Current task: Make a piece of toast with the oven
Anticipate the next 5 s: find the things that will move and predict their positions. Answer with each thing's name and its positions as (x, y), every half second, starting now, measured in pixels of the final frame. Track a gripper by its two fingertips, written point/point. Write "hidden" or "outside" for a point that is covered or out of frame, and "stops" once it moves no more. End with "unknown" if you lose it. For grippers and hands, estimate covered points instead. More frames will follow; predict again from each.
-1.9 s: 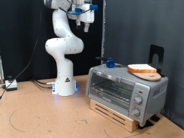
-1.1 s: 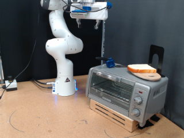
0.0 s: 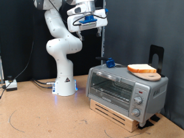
glass oven door with gray handle: (110, 91) (110, 91) (110, 91) (110, 91) (110, 91) (110, 91) (108, 91) (107, 93) (105, 96) (103, 98) (101, 103)
gripper: (83, 40)/(97, 36) (83, 45)/(97, 41) (85, 51)/(97, 46) (86, 53)/(98, 47) (90, 65)/(101, 59) (90, 75)/(101, 70) (86, 81)/(99, 77) (83, 87)/(97, 83) (80, 89)/(94, 85) (78, 95)/(93, 91) (73, 100)/(89, 98)

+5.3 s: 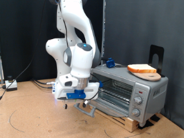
glass oven door with gray handle: (99, 108) (97, 115) (97, 116) stops
gripper: (67, 107)/(84, 106) (65, 117)/(82, 116) (60, 119)/(77, 117) (66, 112)/(82, 106) (69, 96)/(83, 86) (72, 87)/(85, 76) (86, 72)/(88, 59) (89, 62)/(88, 51) (95, 51)/(87, 43) (94, 42)/(87, 36) (97, 41)/(88, 38)

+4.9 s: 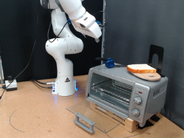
gripper: (97, 41)/(88, 38) (99, 44)/(92, 41) (105, 47)/(98, 45) (109, 51)/(104, 49) (109, 59)/(102, 55) (109, 62)/(102, 57) (112, 63)/(105, 59) (114, 64)/(107, 59) (113, 63)/(109, 61) stops

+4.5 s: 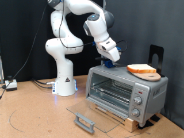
spatula with blue grip block: (110, 63) (110, 63) (110, 63) (111, 63) (111, 63) (112, 60) (112, 55) (107, 56) (96, 60) (94, 62) (93, 63)
gripper: (113, 63)/(109, 61) (114, 64)/(109, 61) (114, 65)/(107, 62) (114, 66)/(107, 62) (112, 65)/(109, 63) (112, 61)/(109, 59) (112, 56)/(108, 54) (105, 58)/(103, 56) (94, 62)/(93, 59) (92, 64)/(91, 62) (91, 65)/(89, 63)

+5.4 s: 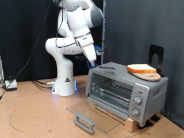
spatula with blue grip block: (94, 64) (101, 65) (108, 63) (109, 61) (107, 62) (108, 62) (110, 62) (113, 62) (117, 63) (122, 65) (127, 67)
gripper: (93, 66)/(92, 64) (100, 67)/(99, 65) (108, 63)/(106, 61) (107, 64)/(105, 61) (105, 64)/(103, 62) (105, 67)/(103, 65) (109, 64)/(107, 62) (111, 63)/(109, 61) (116, 64)/(114, 63) (121, 67)/(119, 65) (126, 68)/(125, 67)

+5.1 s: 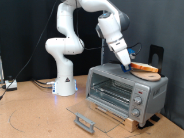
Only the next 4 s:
spatula with blue grip block: (128, 67) (125, 65) (123, 61) (114, 61) (102, 62) (91, 63) (84, 65) (78, 75) (79, 85)
slice of bread: (144, 67) (141, 64) (138, 59) (129, 58) (118, 58) (107, 58) (100, 60) (94, 71) (94, 83)
gripper: (127, 68)/(125, 66) (124, 68)/(122, 65) (121, 63)/(119, 60) (115, 64)/(114, 61) (102, 65)/(101, 62) (89, 65)/(87, 62) (81, 66)/(80, 63) (75, 78)/(74, 75) (75, 90)/(73, 86)

